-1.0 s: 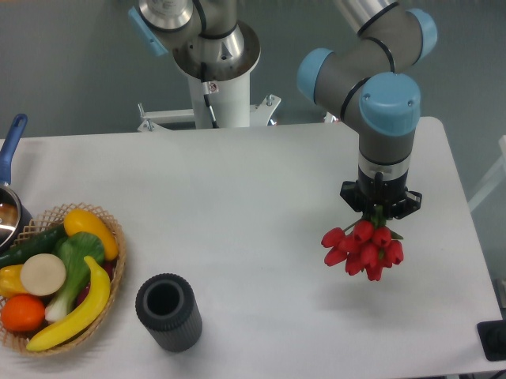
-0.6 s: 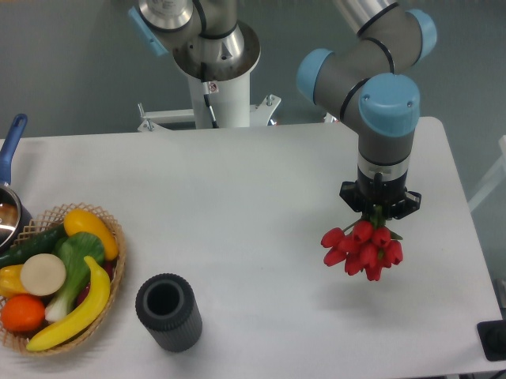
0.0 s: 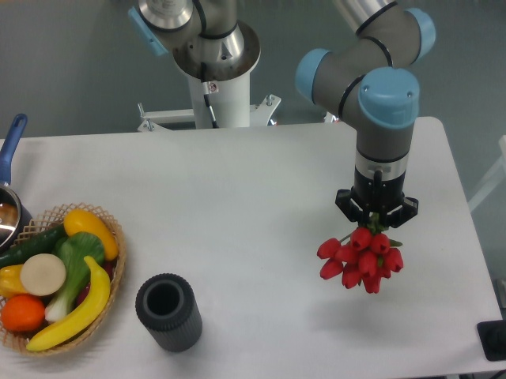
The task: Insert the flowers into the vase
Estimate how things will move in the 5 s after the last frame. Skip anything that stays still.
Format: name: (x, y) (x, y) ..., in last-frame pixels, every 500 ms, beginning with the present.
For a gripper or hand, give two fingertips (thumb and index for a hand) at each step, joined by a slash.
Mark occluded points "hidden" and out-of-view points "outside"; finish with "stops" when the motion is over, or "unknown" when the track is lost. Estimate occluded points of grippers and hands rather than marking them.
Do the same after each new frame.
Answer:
red tulip bouquet: (362, 257) (353, 291) (308, 295) (201, 293) (149, 259) (138, 236) (138, 241) (139, 246) (144, 264) (147, 275) (145, 284)
gripper: (372, 234)/(372, 234) (355, 275)/(355, 275) (307, 292)/(307, 292) (208, 313)/(205, 311) (160, 280)/(156, 276) (144, 258)/(139, 251) (144, 259)/(139, 252) (149, 275)/(142, 267) (154, 284)/(147, 275) (157, 294)/(151, 284) (167, 307)/(153, 285)

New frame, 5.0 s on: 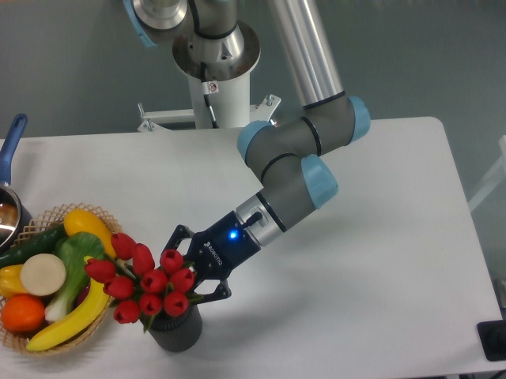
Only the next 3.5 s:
red tulip bouquet: (145, 284) (136, 275) (133, 272) (133, 284) (131, 285) (129, 283) (152, 275) (202, 276)
dark ribbed cylindrical vase: (168, 313) (167, 313) (165, 313) (163, 314) (163, 314) (163, 314) (182, 306) (221, 309)
human hand: outside outside outside outside outside (178, 373)/(138, 342) (205, 338)/(156, 313) (240, 345)/(195, 306)
gripper: (167, 307)/(153, 285) (177, 312)/(149, 269) (180, 312)/(150, 268) (201, 318)/(169, 274) (230, 321)/(195, 278) (321, 298)/(274, 267) (424, 252)/(375, 241) (442, 193)/(394, 188)

